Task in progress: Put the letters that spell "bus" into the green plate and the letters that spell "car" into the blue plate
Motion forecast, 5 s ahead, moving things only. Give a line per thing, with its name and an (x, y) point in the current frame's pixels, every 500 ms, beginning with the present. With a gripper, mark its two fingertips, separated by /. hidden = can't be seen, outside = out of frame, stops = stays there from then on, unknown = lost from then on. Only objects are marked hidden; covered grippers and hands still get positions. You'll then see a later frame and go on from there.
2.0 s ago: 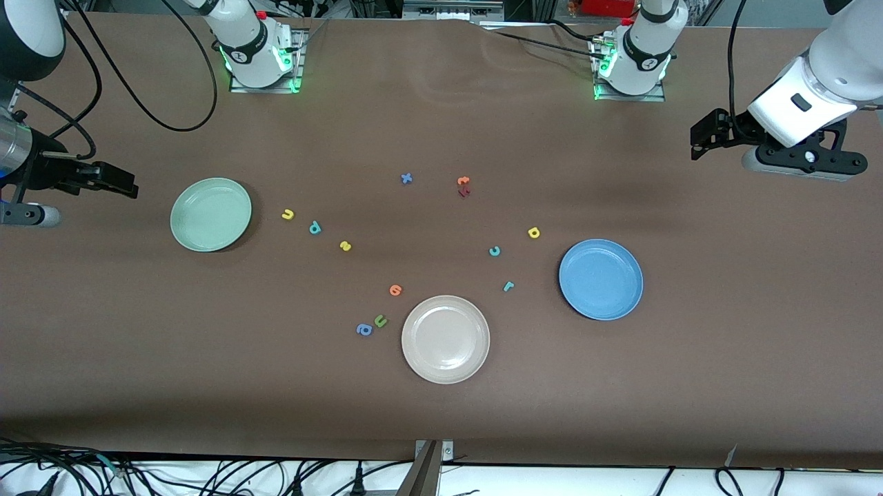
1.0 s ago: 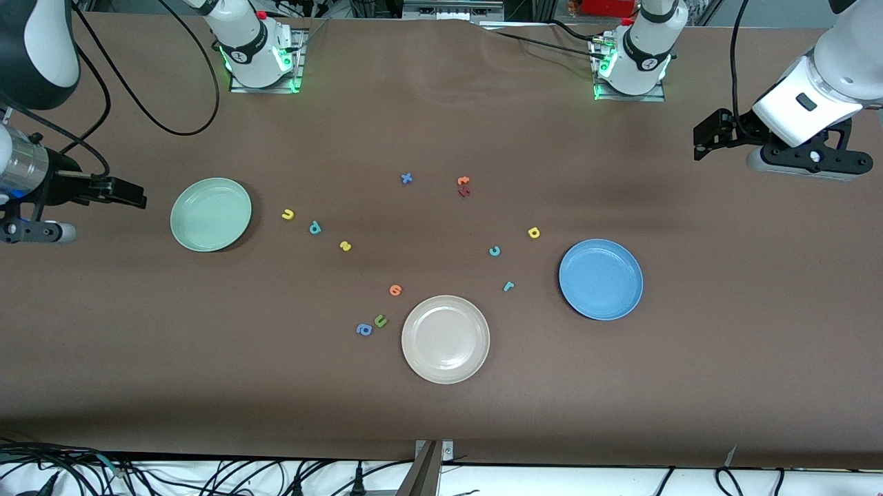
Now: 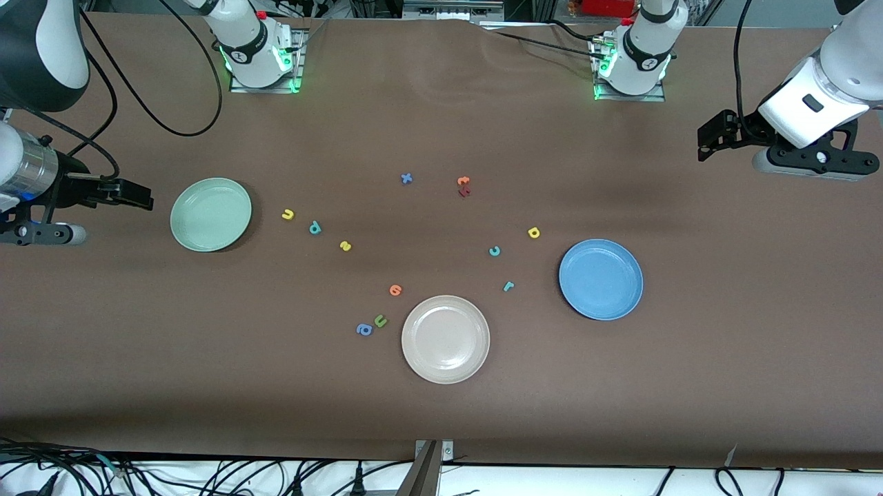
robot's left gripper: (702, 156)/(757, 162) (702, 155)/(757, 162) (701, 155)/(757, 162) (701, 155)/(756, 162) (699, 157)/(754, 163) (698, 158)/(753, 164) (698, 158)/(753, 164) (698, 158)/(753, 164) (667, 159)/(720, 169) (616, 183)/(663, 193) (560, 223)/(602, 222)
robot's right gripper: (99, 203)/(149, 205) (99, 203)/(149, 205) (98, 203)/(149, 205) (98, 203)/(149, 205) (98, 203)/(149, 205) (98, 203)/(149, 205) (98, 203)/(149, 205) (98, 203)/(149, 205) (104, 203)/(155, 204) (157, 193)/(207, 197) (209, 209)/(250, 215)

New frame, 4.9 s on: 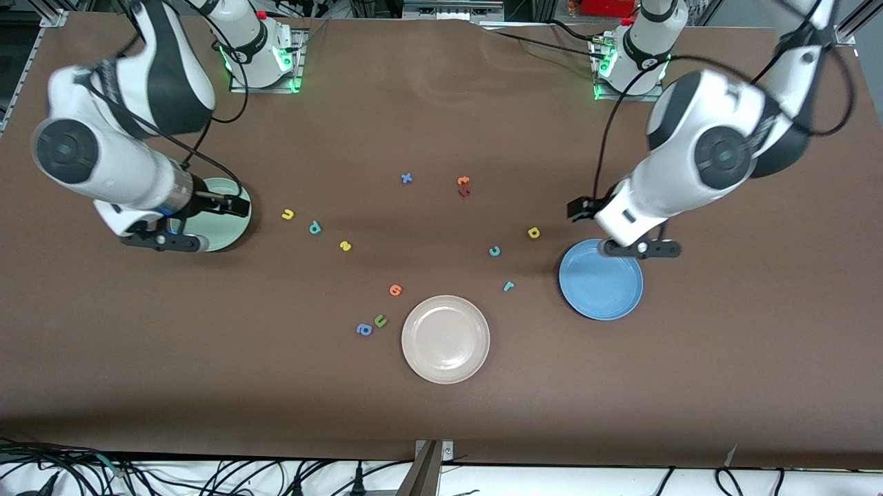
yellow letter a: (533, 233) hidden hidden hidden hidden hidden hidden hidden hidden hidden (590, 274)
robot's left gripper: (574, 217)/(617, 219) (525, 229)/(562, 222) (511, 234)/(543, 224) (517, 231)/(539, 224) (523, 231)/(533, 228) (527, 234)/(537, 231) (561, 246)/(572, 243) (581, 267)/(605, 263) (523, 254)/(560, 248) (477, 250)/(511, 244) (481, 249)/(503, 245)
robot's right gripper: (200, 208)/(243, 213) (237, 213)/(273, 218) (265, 212)/(294, 215) (274, 214)/(297, 216) (276, 211)/(297, 213) (277, 214)/(297, 216) (280, 214)/(296, 216) (283, 215)/(293, 216) (266, 214)/(276, 215) (192, 213)/(203, 214) (193, 219)/(204, 220)

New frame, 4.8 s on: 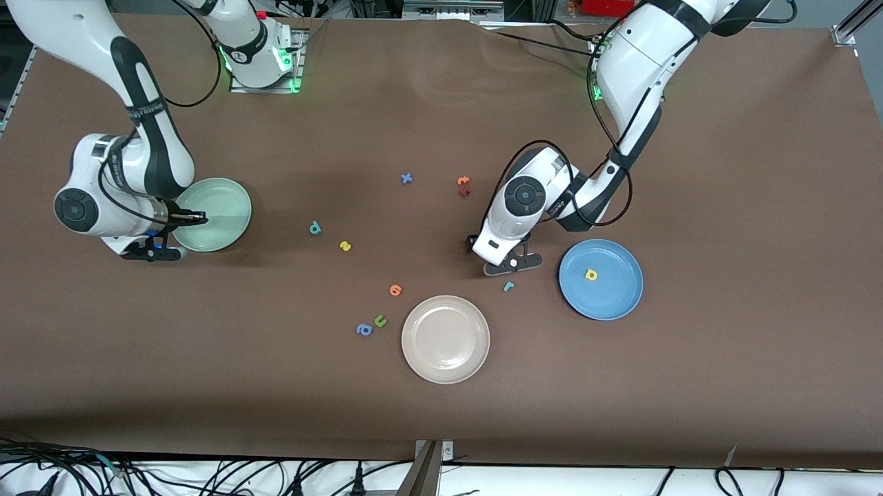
robot's left gripper: (476, 249)/(507, 243) (488, 249)/(497, 247) (506, 258)/(517, 256) (569, 276)/(580, 276) (548, 269)/(579, 275) (508, 261)/(542, 277) (504, 274)/(523, 287) (500, 278)/(516, 289) (507, 287)/(513, 291) (543, 289)/(549, 293) (589, 279)/(604, 286)
robot's right gripper: (191, 218)/(202, 218) (187, 219)/(208, 220) (201, 216)/(239, 220) (273, 218)/(307, 229) (295, 227)/(325, 239) (302, 227)/(324, 237) (303, 227)/(324, 237) (306, 228)/(323, 235) (308, 228)/(322, 234) (310, 229)/(320, 234) (300, 223)/(311, 228)

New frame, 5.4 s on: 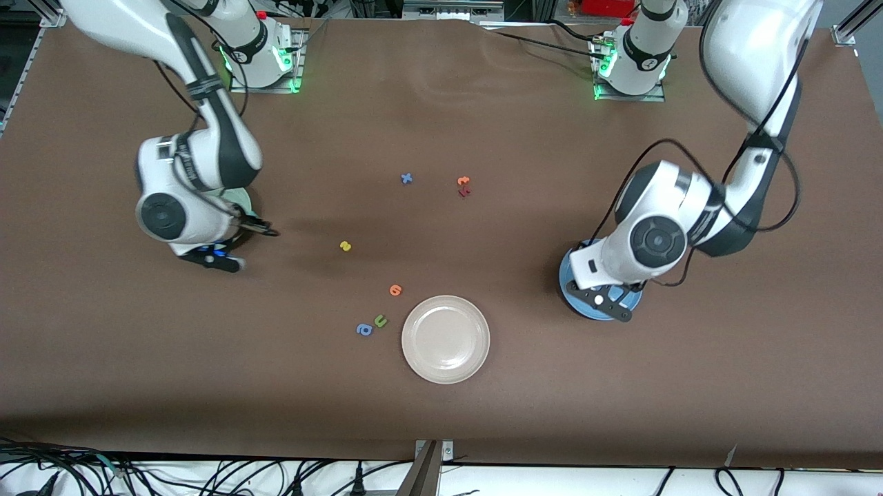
robot's left gripper: (582, 261)/(617, 279) (633, 214)/(681, 230) (714, 169)/(772, 177) (707, 165)/(759, 169) stops
robot's right gripper: (246, 220)/(258, 223) (211, 213)/(223, 214) (199, 211)/(231, 214) (254, 220)/(290, 229) (316, 237)/(347, 250) (325, 238)/(353, 252) (333, 240)/(355, 252) (341, 245)/(351, 251) (329, 244)/(338, 249) (236, 223)/(247, 226) (194, 200)/(205, 201)

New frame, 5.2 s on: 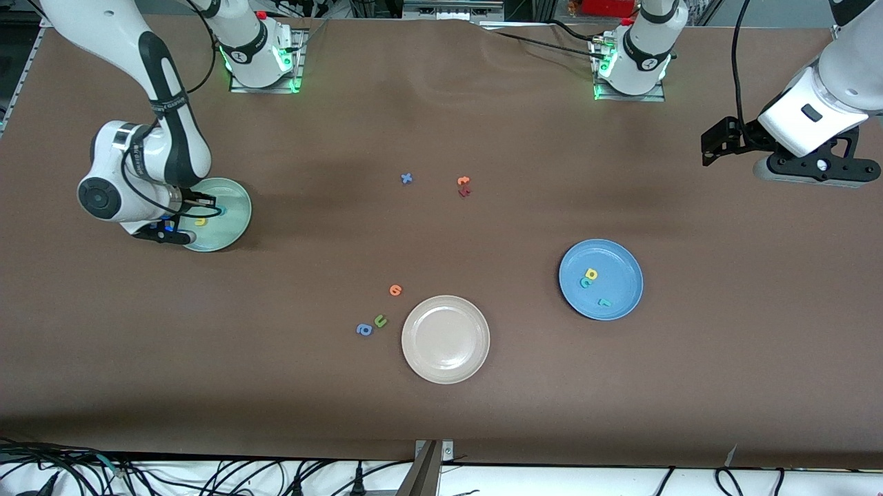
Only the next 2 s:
robot's right gripper: (200, 197)/(210, 199) (190, 195)/(219, 199) (146, 205)/(188, 210) (91, 192)/(143, 195) (82, 193)/(134, 197)

